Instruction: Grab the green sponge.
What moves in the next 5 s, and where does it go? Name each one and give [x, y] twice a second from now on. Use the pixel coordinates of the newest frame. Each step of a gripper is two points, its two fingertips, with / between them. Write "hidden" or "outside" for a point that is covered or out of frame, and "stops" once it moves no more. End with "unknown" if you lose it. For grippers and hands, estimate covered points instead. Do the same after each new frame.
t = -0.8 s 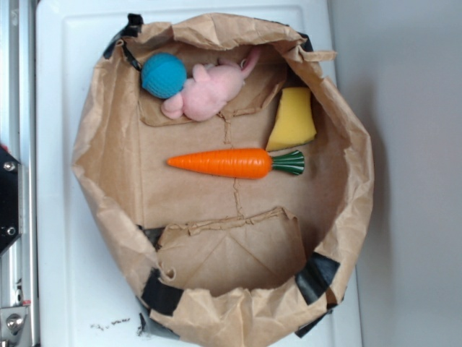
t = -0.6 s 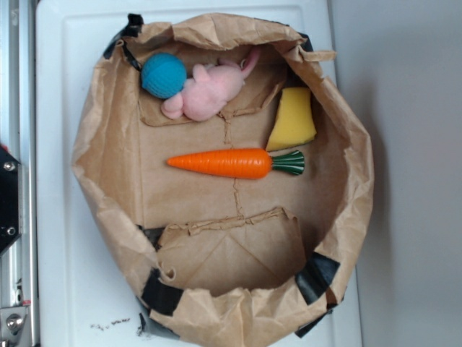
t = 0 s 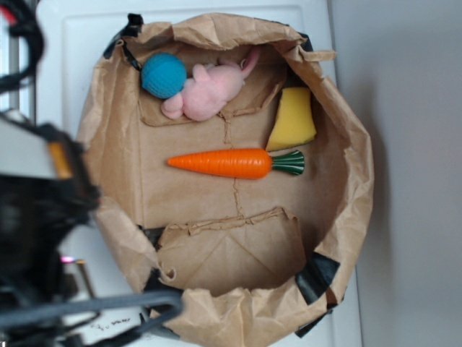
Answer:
yellow and green sponge: [293, 119] [293, 119] [293, 119] [293, 119] [293, 119] [293, 119] [293, 119] [294, 118] [297, 113] [300, 109] [302, 108]
robot's right gripper: [21, 190]/[50, 309] [114, 192]/[174, 281] [151, 204]/[211, 280] [217, 218]/[283, 260] [210, 186]/[275, 217] [237, 196]/[303, 217] [266, 198]/[334, 213] [252, 186]/[318, 203] [241, 150]/[306, 168] [264, 144]/[326, 156] [274, 149]/[328, 159]

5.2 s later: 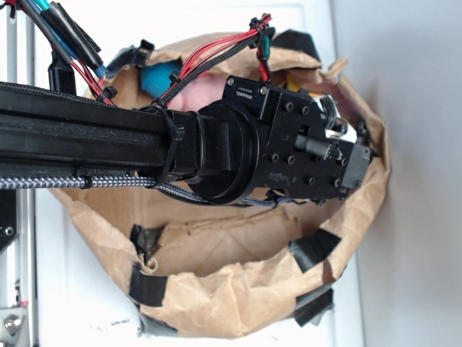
orange toy carrot: hidden hidden hidden [235, 163] [232, 189] [232, 172] [232, 167] [232, 165] [232, 163] [232, 165] [230, 173]
robot's right gripper: [286, 152]/[325, 160] [284, 164]/[302, 168] [259, 181]/[277, 188] [255, 174]/[284, 186] [265, 159]/[321, 178] [274, 143]/[334, 162] [269, 144]/[330, 166] [255, 124]/[316, 147] [270, 129]/[329, 147] [288, 142]/[320, 151] [254, 165]/[279, 176]

